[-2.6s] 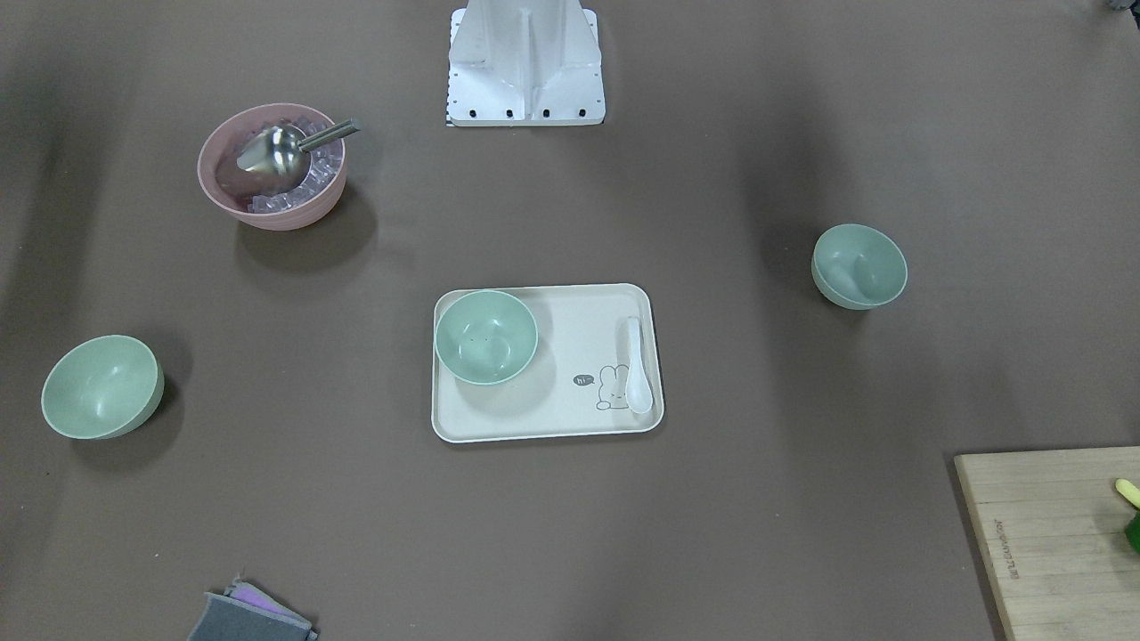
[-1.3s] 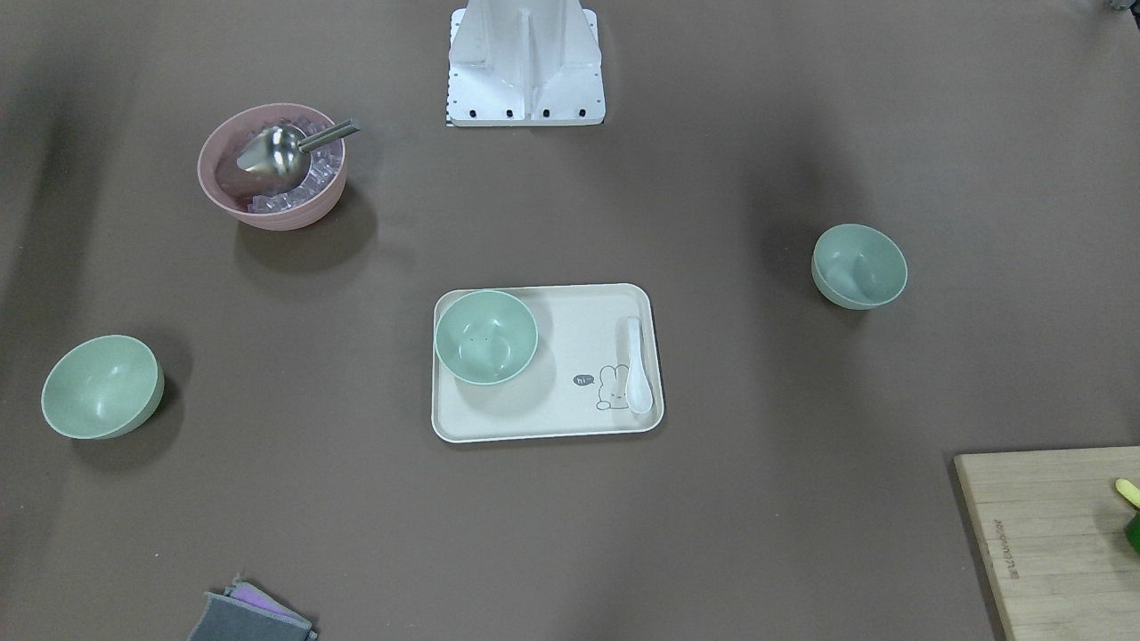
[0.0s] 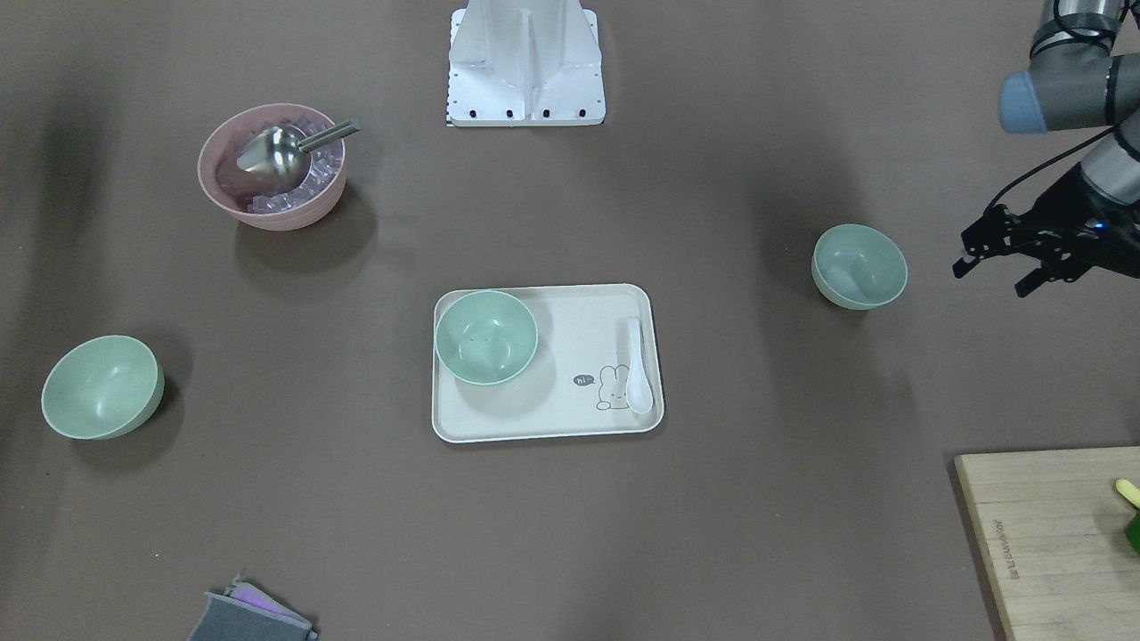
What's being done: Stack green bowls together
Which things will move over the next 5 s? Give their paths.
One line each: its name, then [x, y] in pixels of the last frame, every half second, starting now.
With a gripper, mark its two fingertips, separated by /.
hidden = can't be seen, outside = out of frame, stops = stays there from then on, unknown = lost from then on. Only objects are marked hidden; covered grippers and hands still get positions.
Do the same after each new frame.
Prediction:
green bowl: [859, 267] [859, 267] [857, 270] [855, 274] [801, 275] [740, 275] [677, 277] [575, 295] [478, 314] [480, 322] [482, 331]
robot's left gripper: [1016, 293]/[957, 276] [948, 290]/[895, 278] [913, 288]/[893, 283] [902, 285]/[898, 284] [897, 282]/[894, 281] [859, 286]/[856, 285] [719, 289]/[716, 289] [573, 292]/[570, 291] [533, 321]/[530, 321] [533, 332]/[530, 332] [537, 337]/[534, 337]

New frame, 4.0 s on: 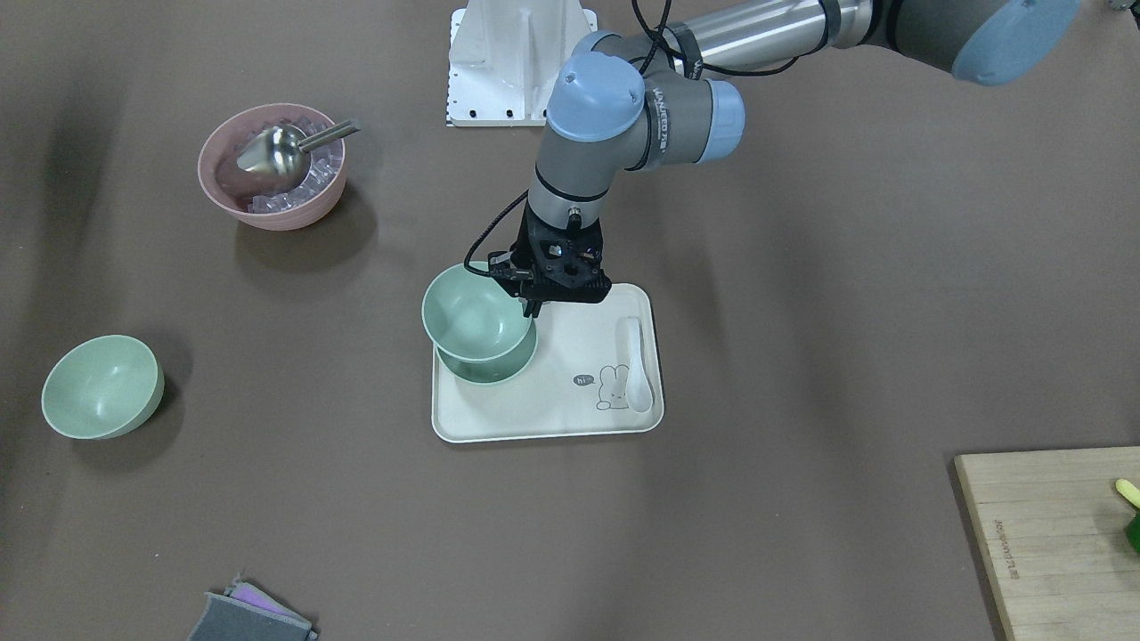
robot's left gripper: [533, 320]/[530, 320] [533, 332]/[530, 332] [537, 337]/[534, 337] [536, 336]/[533, 336] [535, 336]/[532, 336] [536, 338]/[533, 338] [553, 332]/[516, 330] [688, 324]/[620, 314] [952, 306]/[874, 285] outside outside

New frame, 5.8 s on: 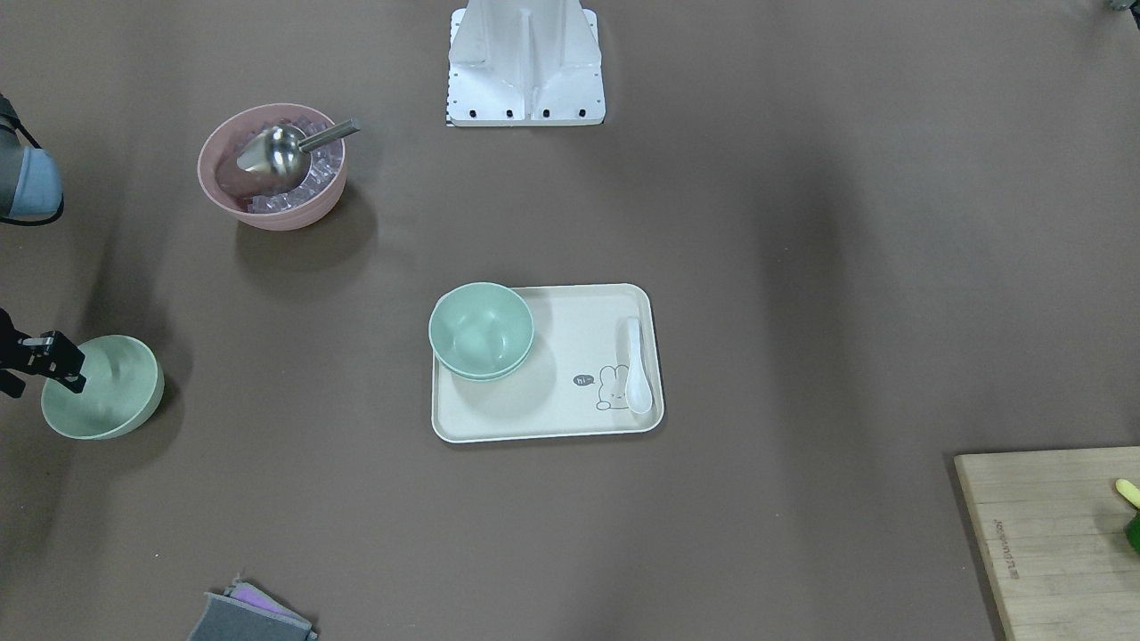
green bowl: [103, 386] [103, 386] [110, 388] [118, 390] [217, 388] [328, 386] [428, 370] [490, 346] [488, 332] [483, 320] [478, 313]
robot's right gripper: [83, 386]/[22, 392] [73, 393]/[38, 395] [64, 395]/[58, 396] [68, 397]/[65, 397] [127, 397]/[124, 397] [258, 385]/[254, 384] [396, 359]/[393, 358] [448, 330]/[445, 329] [447, 306]/[444, 305] [437, 293]/[435, 292] [433, 295]/[431, 294]

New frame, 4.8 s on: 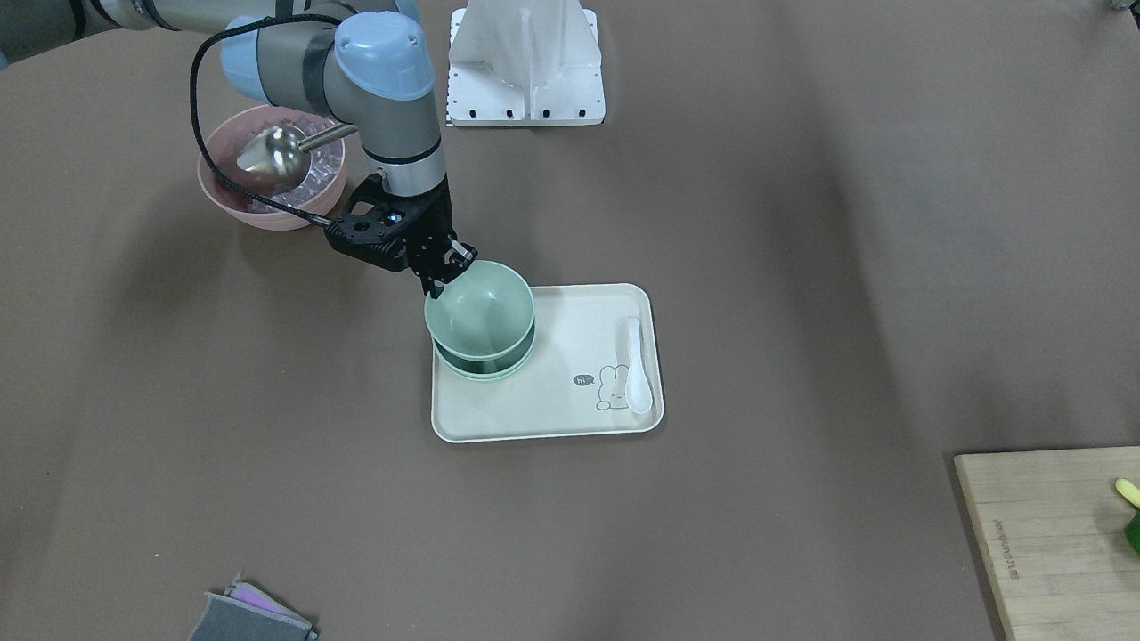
robot's right gripper: [436, 295]/[433, 294] [431, 297]/[428, 296] [435, 299]/[432, 298] [438, 303]/[436, 302] [439, 304]/[436, 304] [439, 308]/[437, 307] [439, 310]/[436, 309] [454, 311]/[422, 303] [443, 321]/[378, 308] [286, 359]/[209, 356] [1, 340]/outside

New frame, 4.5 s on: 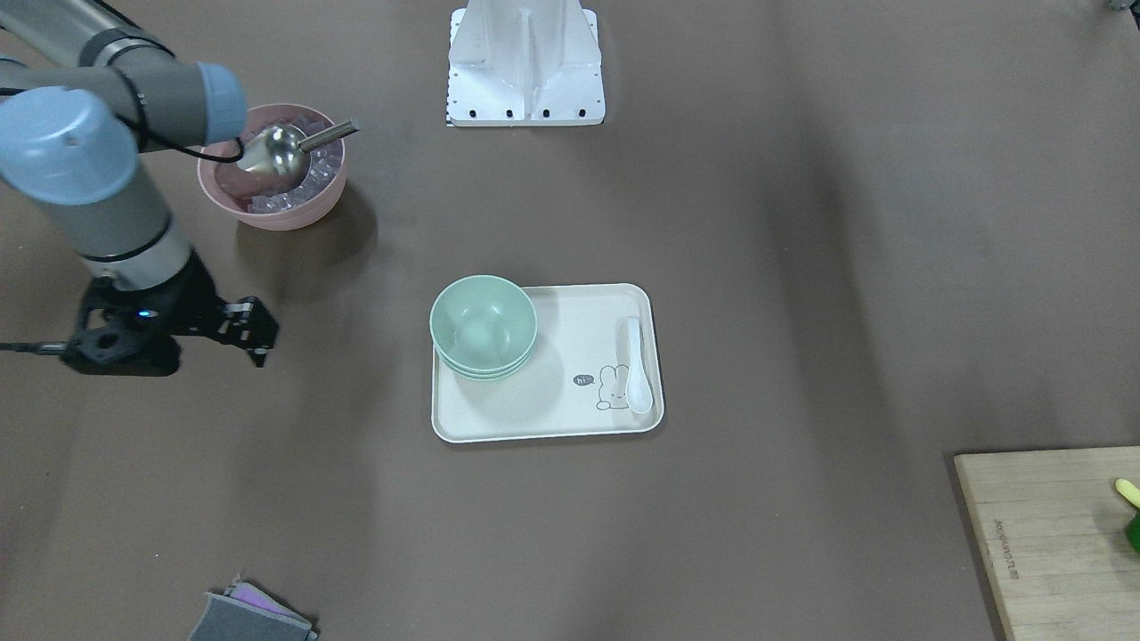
robot's right gripper: [260, 361]/[181, 359] outside outside outside outside outside outside stops

